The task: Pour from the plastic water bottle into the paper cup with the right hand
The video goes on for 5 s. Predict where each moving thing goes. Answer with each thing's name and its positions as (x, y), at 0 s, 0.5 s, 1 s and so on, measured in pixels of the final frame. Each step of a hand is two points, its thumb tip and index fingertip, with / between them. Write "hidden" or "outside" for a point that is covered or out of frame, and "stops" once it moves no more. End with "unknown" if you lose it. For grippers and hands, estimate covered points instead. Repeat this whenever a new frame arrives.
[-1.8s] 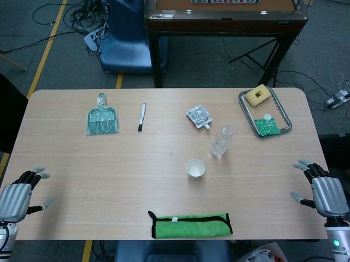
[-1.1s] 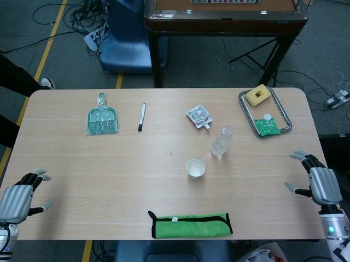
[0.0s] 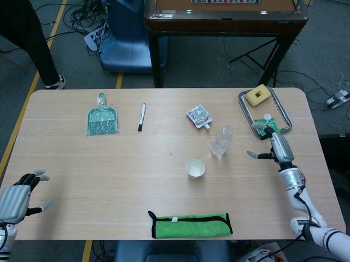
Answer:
left robot hand: (51, 201)/(50, 178) (49, 201)/(46, 178) (47, 201)/(45, 178) (47, 201)/(44, 178) (47, 201)/(44, 178) (46, 201)/(44, 178) (46, 201)/(43, 178) (46, 201)/(42, 178) (44, 200)/(40, 177) (43, 199)/(39, 176) (41, 198)/(37, 175)
right robot hand: (247, 151)/(251, 126) (236, 150)/(238, 126) (226, 152)/(227, 127) (219, 153)/(220, 130) (215, 154)/(215, 131) (214, 154)/(214, 131) (214, 154)/(215, 134) (213, 154)/(215, 134) (214, 152)/(215, 133) (221, 154)/(216, 134) (227, 158)/(219, 138)

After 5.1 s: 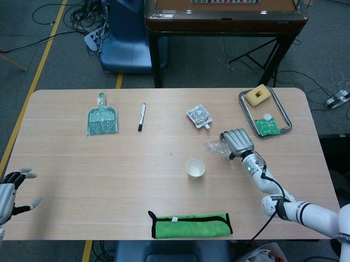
right robot hand: (228, 159)/(220, 139) (232, 159)/(222, 140) (235, 159)/(223, 143) (237, 158)/(224, 145) (239, 155)/(227, 143) (239, 152)/(229, 140) (238, 150)/(229, 138) (236, 151)/(228, 139) (234, 155)/(224, 141) (228, 161)/(219, 141) (222, 159)/(223, 137)

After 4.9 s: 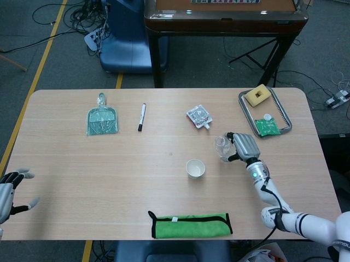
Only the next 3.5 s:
clear plastic water bottle: (226, 148) (231, 149) (232, 151) (232, 149) stops
left robot hand: (39, 198)/(34, 175) (40, 199)/(36, 176) (41, 199)/(36, 177) (41, 199)/(37, 177) (42, 199)/(38, 177) (44, 200)/(41, 178) (47, 201)/(45, 178) (51, 201)/(50, 179)
right robot hand: (222, 159)/(222, 136) (224, 158)/(229, 138) (224, 160)/(230, 140) (227, 161)/(233, 139) (234, 162)/(239, 133) (250, 166)/(252, 132) (273, 173)/(274, 137) (300, 188)/(303, 149)

